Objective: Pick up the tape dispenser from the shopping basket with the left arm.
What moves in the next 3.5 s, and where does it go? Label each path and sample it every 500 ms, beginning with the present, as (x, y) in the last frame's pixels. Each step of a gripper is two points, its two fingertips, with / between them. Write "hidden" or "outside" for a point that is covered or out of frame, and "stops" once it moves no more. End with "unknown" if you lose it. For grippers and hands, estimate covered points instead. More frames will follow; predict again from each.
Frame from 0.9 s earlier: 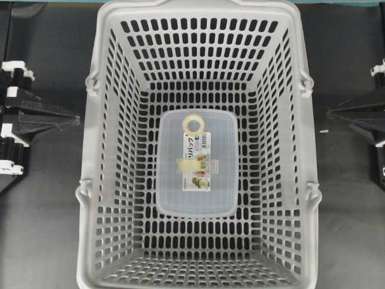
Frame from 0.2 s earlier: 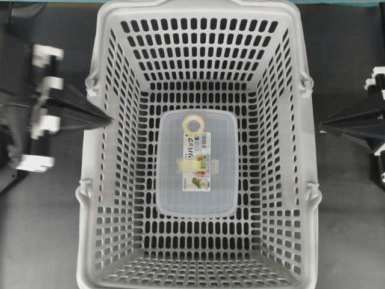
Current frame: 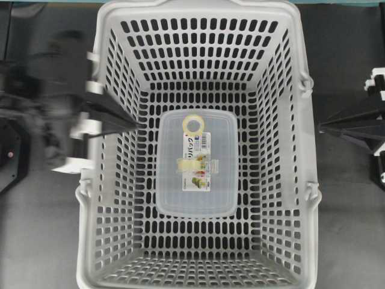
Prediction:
clear tape dispenser with yellowish tape: (197, 165) (197, 165) (197, 165) hidden hidden (208, 144) stops
left gripper: (140, 124)/(139, 128) (184, 122)/(182, 151) (190, 149)/(189, 167) (193, 152)/(191, 166) (194, 146)/(193, 159) (198, 139)/(197, 153) stops
right gripper: (318, 124)/(318, 129) (320, 107)/(327, 143) (325, 104)/(331, 141) stops

